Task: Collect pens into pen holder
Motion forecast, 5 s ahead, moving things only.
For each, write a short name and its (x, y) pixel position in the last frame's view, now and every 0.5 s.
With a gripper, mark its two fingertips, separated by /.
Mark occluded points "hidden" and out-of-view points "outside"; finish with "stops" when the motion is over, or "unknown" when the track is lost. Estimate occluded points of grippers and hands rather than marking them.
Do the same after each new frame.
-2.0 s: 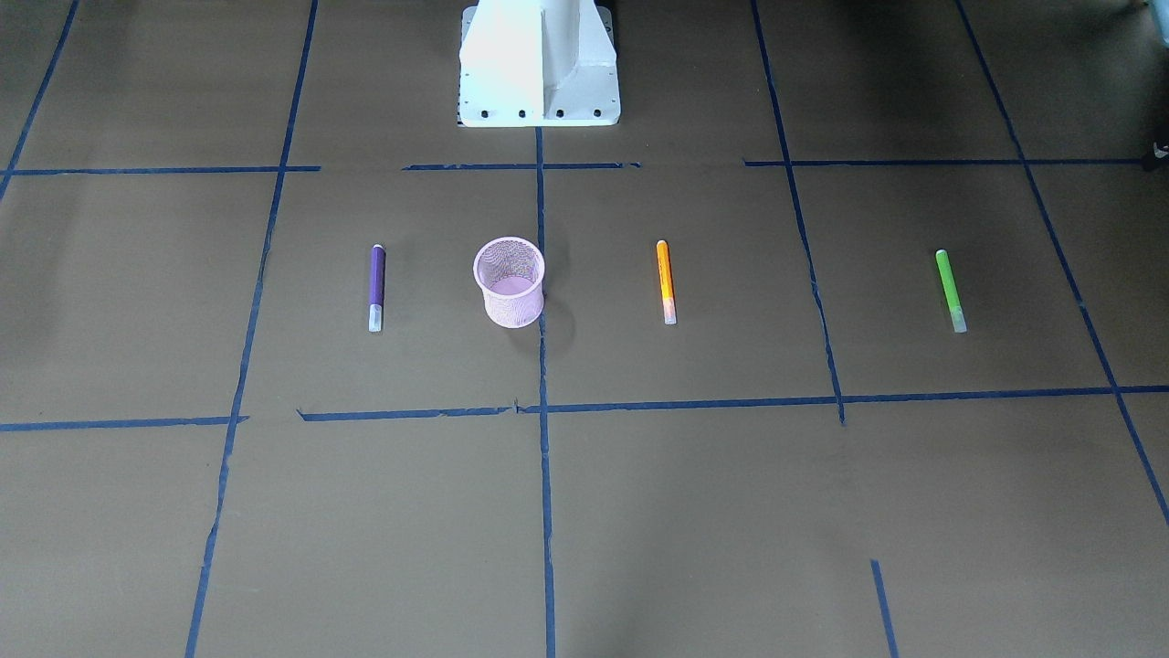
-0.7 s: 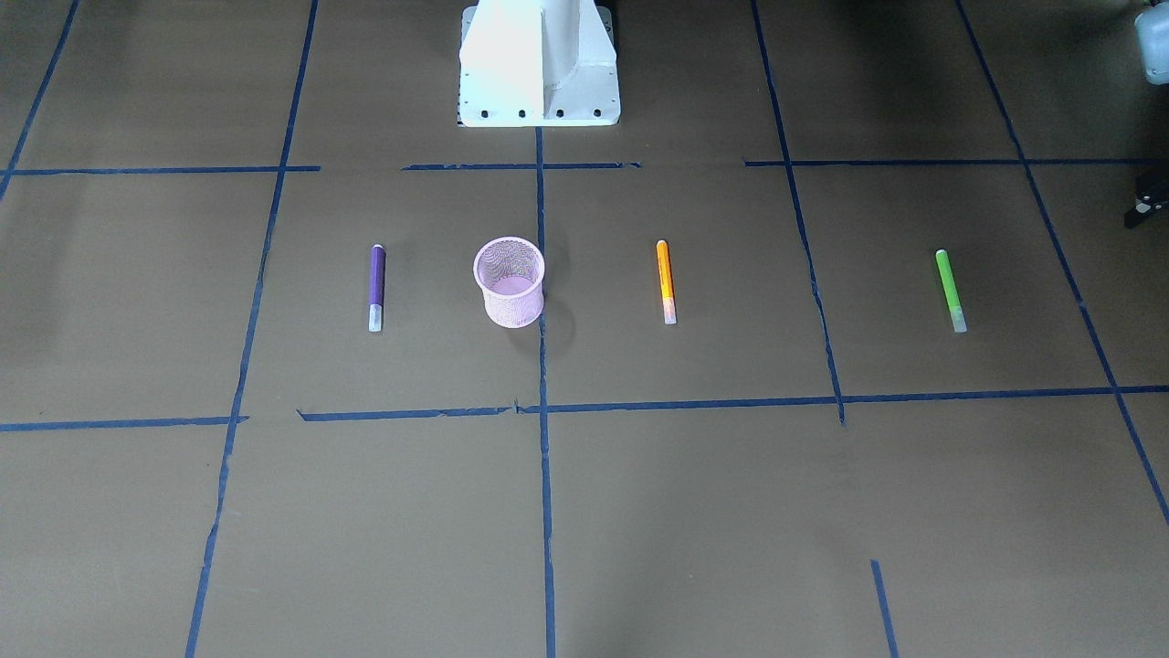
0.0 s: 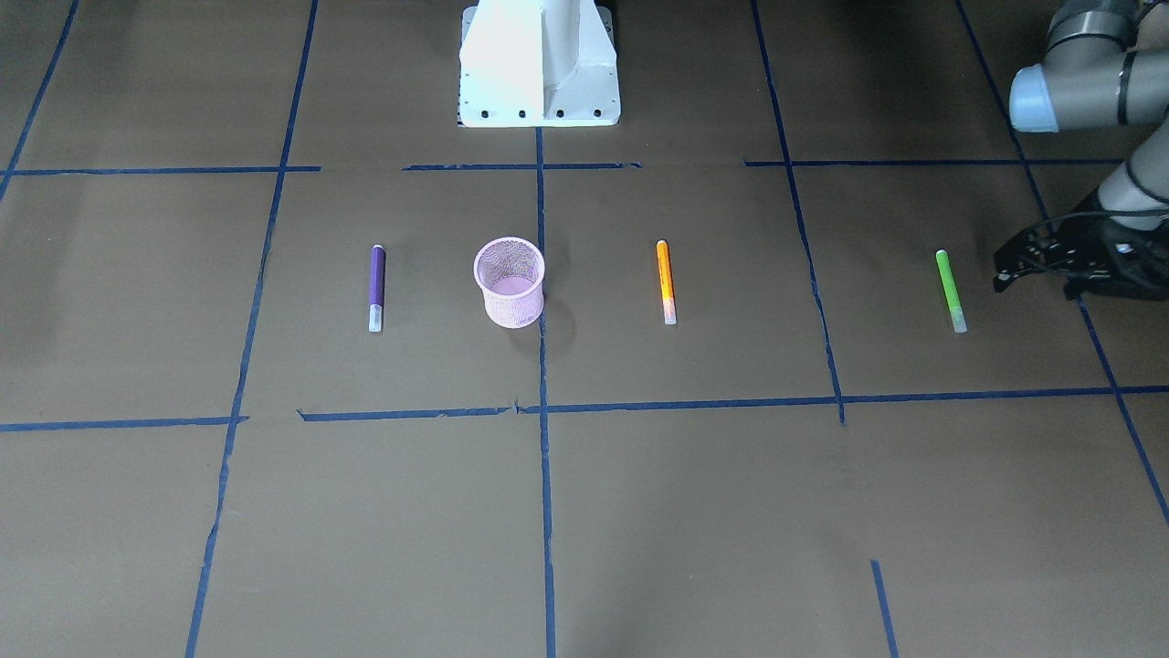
green highlighter pen: (950, 291) (950, 291) (950, 291) (940, 296) (931, 302) (884, 302) (765, 292) (605, 255) (529, 250) (507, 262) (510, 274)
robot's left gripper: (1066, 294)/(1000, 286) (999, 307)/(940, 300) (978, 306)/(937, 302) (967, 306)/(942, 303) (954, 306)/(943, 305) (900, 328)/(887, 323) (749, 311)/(735, 304) (578, 266)/(564, 260) (516, 280)/(502, 276) (500, 266)/(484, 260) (517, 249)/(450, 220)

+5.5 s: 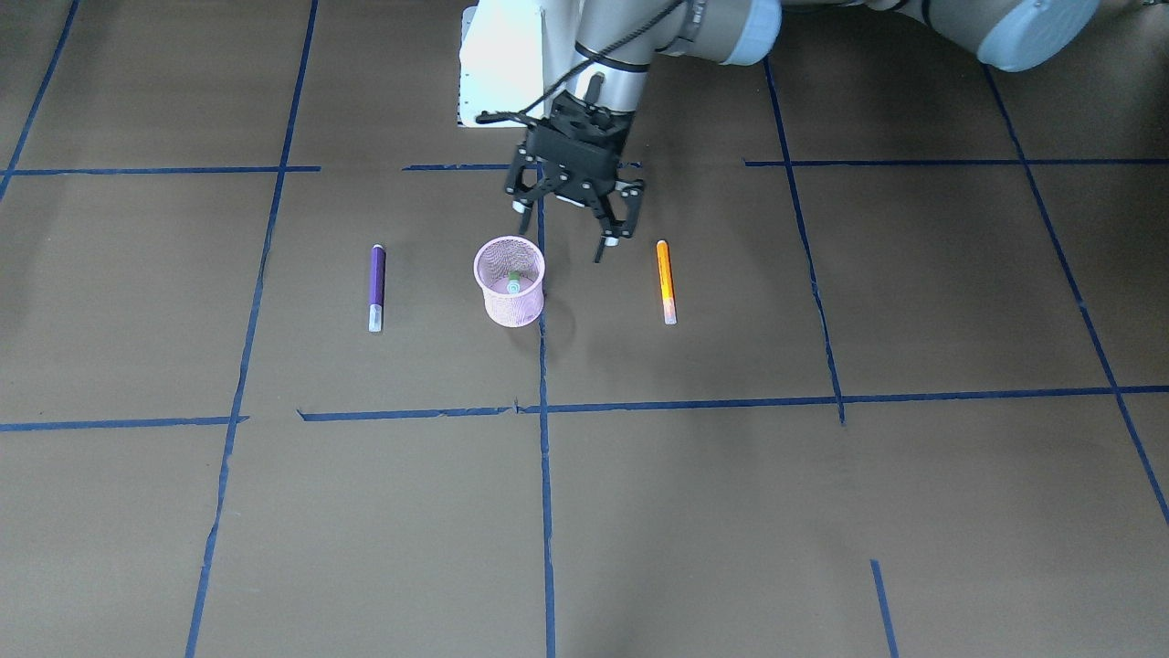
yellow highlighter pen: hidden hidden hidden hidden hidden hidden hidden hidden hidden (232, 291) (331, 277)
robot's left gripper: (590, 259)/(522, 233) (745, 275)/(677, 244) (774, 269)/(706, 235) stops
robot's right gripper: outside outside outside outside outside outside outside outside (59, 325)/(43, 335) (273, 295)/(258, 302) (445, 272)/(430, 277)

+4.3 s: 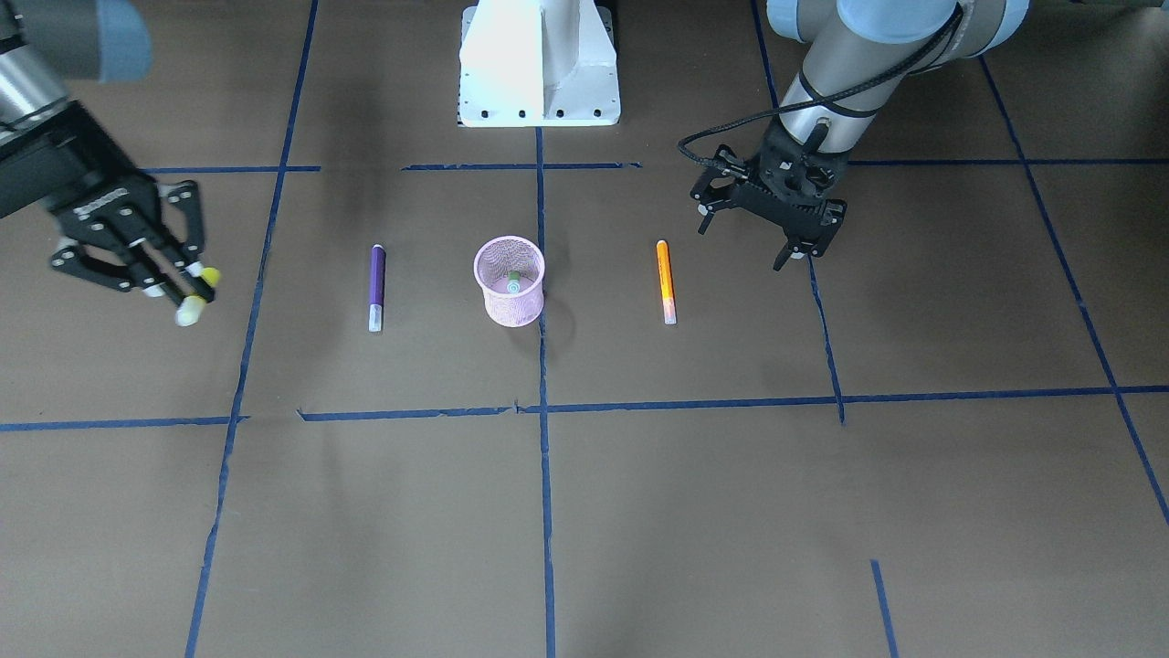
yellow highlighter pen: (199, 296) (298, 282) (398, 268) (497, 254) (501, 263) (505, 272) (510, 281) stops
robot's left gripper: (774, 264)/(706, 231) (772, 265)/(704, 232) (771, 265)/(703, 232) (769, 266)/(702, 232) (767, 266)/(700, 234) (741, 259)/(675, 236) (713, 274)/(650, 265) (687, 293)/(638, 288) (685, 298)/(644, 295) (675, 299)/(656, 298) (677, 299)/(658, 297)
robot's right gripper: (202, 301)/(185, 310) (401, 280)/(387, 286) (489, 261)/(475, 265) (507, 262)/(494, 266) (535, 247)/(492, 260) (485, 253)/(412, 267) (379, 269)/(298, 279) (280, 277)/(197, 293) (271, 276)/(187, 292) stops

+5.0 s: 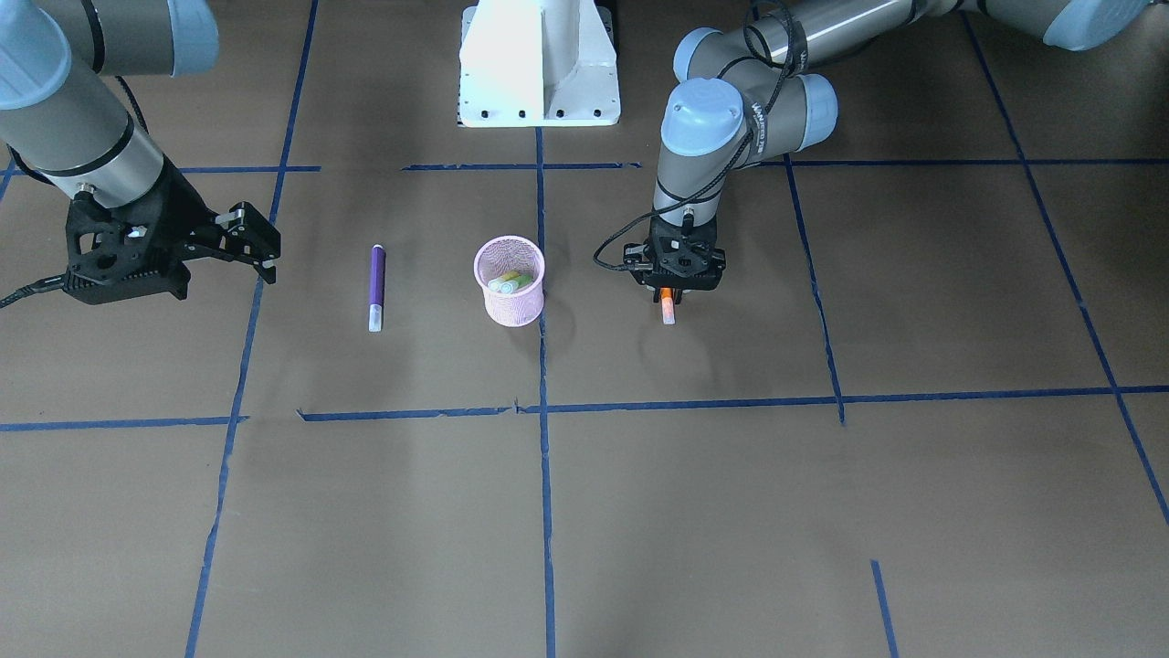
orange highlighter pen: (665, 281) (655, 275) (644, 269) (608, 258) (519, 238) (498, 255) (494, 266) (499, 272) stops
robot's left gripper: (677, 299)/(658, 297) (674, 298)/(661, 297) (666, 293)/(655, 292) (612, 266)/(599, 262) (525, 253)/(512, 246) (491, 276)/(478, 269) (487, 272)/(475, 265) (485, 276)/(470, 267) (498, 276)/(449, 243) (527, 277)/(465, 236) (632, 288)/(565, 260)
robot's right gripper: (269, 277)/(185, 293) (268, 278)/(185, 293) (268, 278)/(185, 293) (267, 278)/(184, 293) (267, 278)/(184, 292) (266, 278)/(183, 293) (264, 279)/(181, 293) (264, 279)/(180, 293) (263, 279)/(180, 293) (265, 280)/(182, 292) (319, 273)/(241, 274)

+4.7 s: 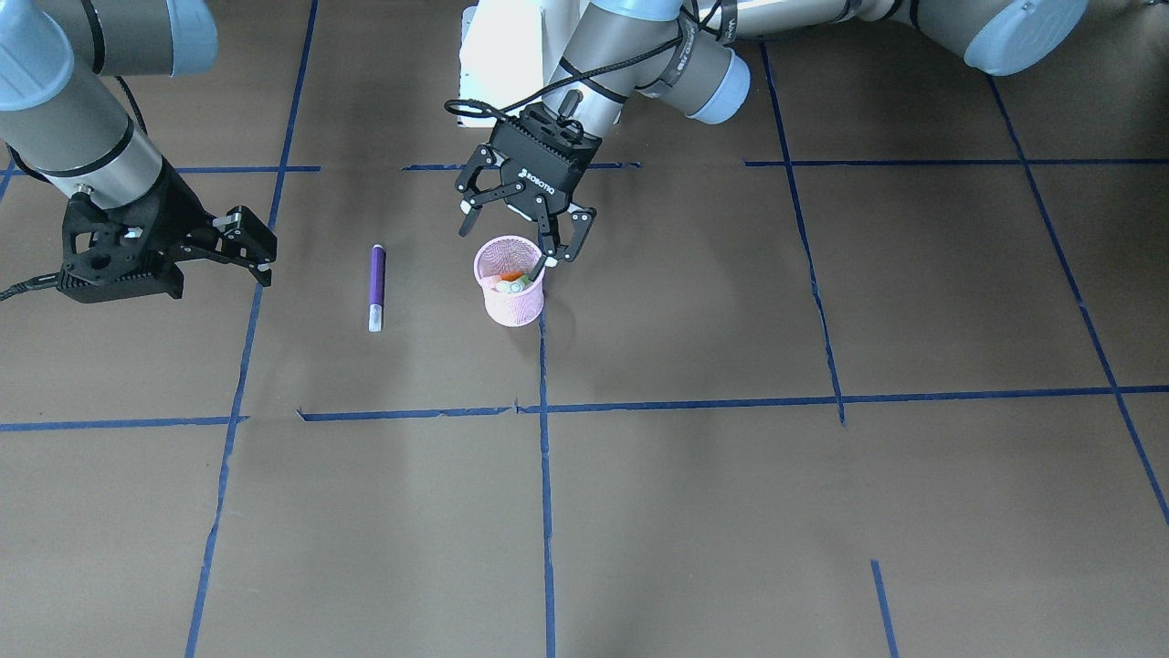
purple highlighter pen: (376, 287) (376, 287) (376, 287) (376, 287) (376, 287) (376, 287) (376, 287) (376, 287) (374, 286) (371, 285) (413, 273)
robot's left gripper: (555, 281)/(492, 244) (668, 289)/(601, 265) (736, 282)/(669, 263) (741, 279)/(674, 261) (741, 279)/(674, 261) (740, 279)/(673, 260) (740, 279)/(673, 260) (739, 278)/(672, 260) (741, 280)/(674, 262) (754, 287)/(688, 271) (771, 297)/(706, 280)
robot's right gripper: (274, 278)/(192, 288) (345, 273)/(271, 272) (386, 284)/(327, 284) (390, 285)/(340, 285) (390, 284)/(347, 284) (388, 282)/(356, 283) (386, 280)/(362, 281) (383, 279)/(371, 279) (392, 280)/(379, 281) (391, 273)/(377, 274) (436, 257)/(422, 257)

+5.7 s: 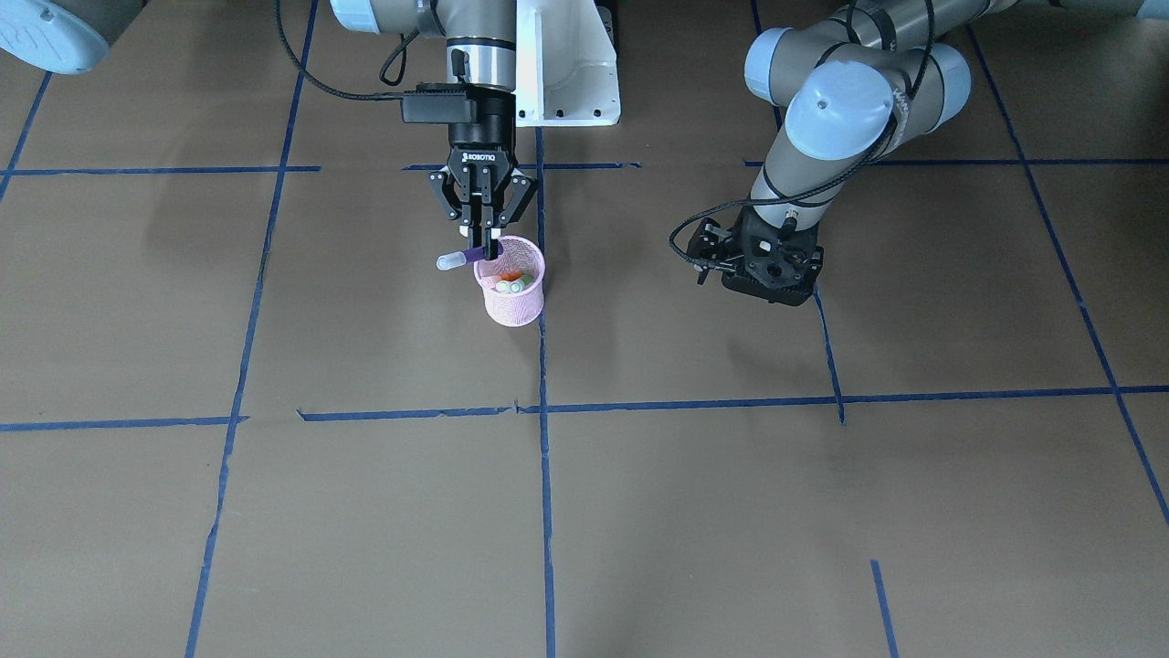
purple highlighter pen: (469, 256) (486, 268) (502, 280) stops
robot's left gripper: (769, 297)/(704, 279) (767, 296)/(703, 279) (766, 296)/(702, 278) (766, 295)/(701, 278) (766, 294)/(702, 277) (798, 302)/(730, 289) (931, 325)/(855, 310) (1124, 318)/(1037, 300) outside/(1154, 253) outside outside
robot's right gripper: (488, 261)/(475, 260) (502, 267)/(489, 266) (516, 268)/(488, 266) (539, 245)/(471, 241) (502, 252)/(431, 248) (397, 265)/(319, 270) (195, 303)/(105, 323) outside outside outside outside

